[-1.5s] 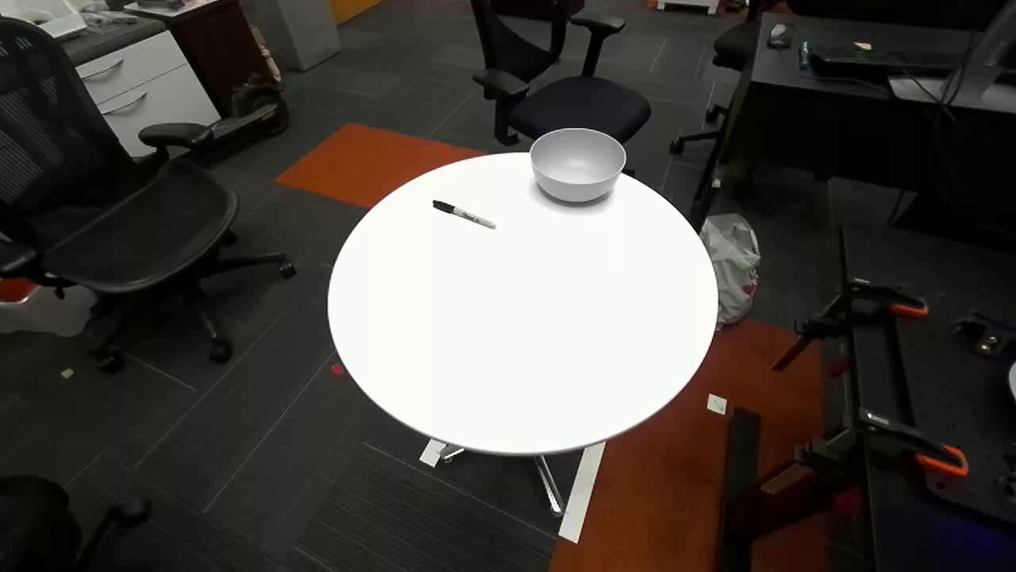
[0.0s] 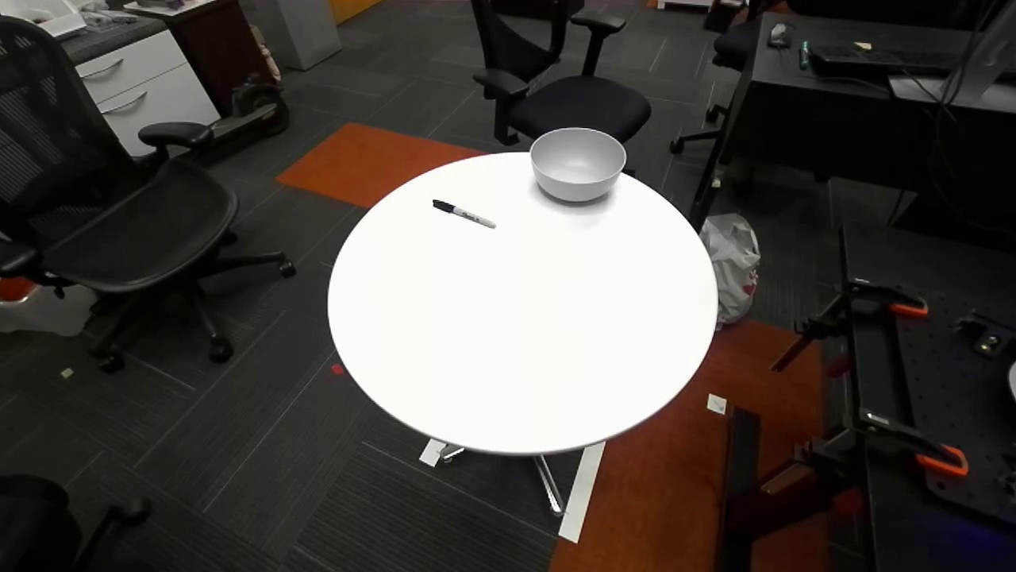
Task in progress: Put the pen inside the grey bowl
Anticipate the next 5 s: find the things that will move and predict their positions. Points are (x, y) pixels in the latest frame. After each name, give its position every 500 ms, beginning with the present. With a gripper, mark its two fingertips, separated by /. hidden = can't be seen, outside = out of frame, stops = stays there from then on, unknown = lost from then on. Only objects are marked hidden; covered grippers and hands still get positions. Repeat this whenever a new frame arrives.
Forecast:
gripper: outside/(716, 25) (601, 48)/(589, 86) (543, 77)/(524, 115) (503, 106)/(484, 144) (489, 120)/(469, 156) (486, 126)/(466, 162) (477, 151)/(458, 187) (479, 171)/(461, 207) (477, 182)/(459, 216) (481, 191)/(462, 223) (472, 205)/(462, 221)

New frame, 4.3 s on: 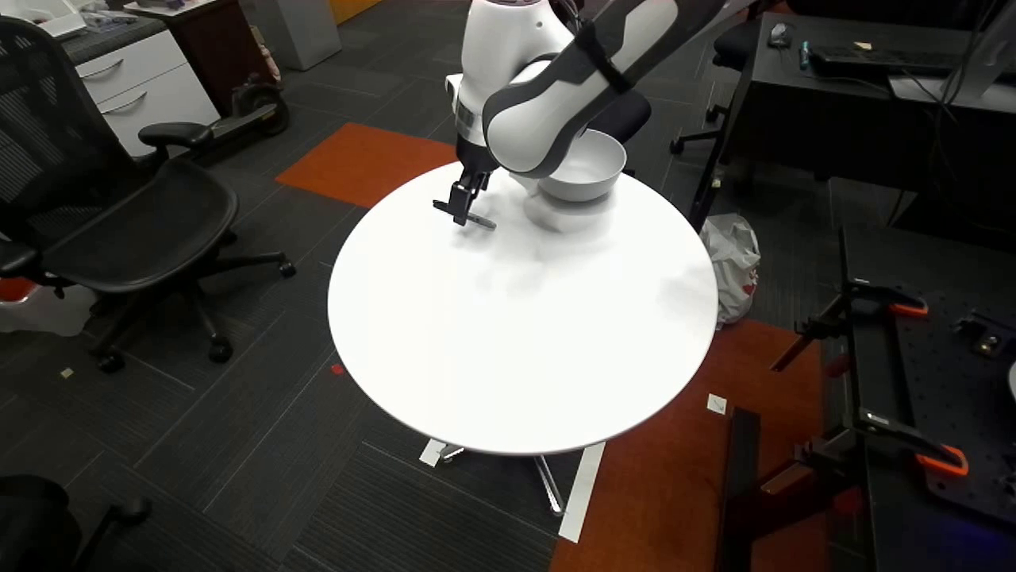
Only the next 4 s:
marker pen with black cap: (463, 214) (463, 214) (463, 213) (459, 194) (496, 169) (536, 145) (579, 124) (586, 121) (571, 175)
gripper: (480, 188)/(461, 221) (476, 202)/(462, 224) (467, 210)/(464, 215) (462, 193)/(459, 197) (479, 159)/(475, 163) (536, 142)/(530, 145) (578, 119)/(572, 122) (589, 115)/(583, 119) (608, 112)/(581, 125)

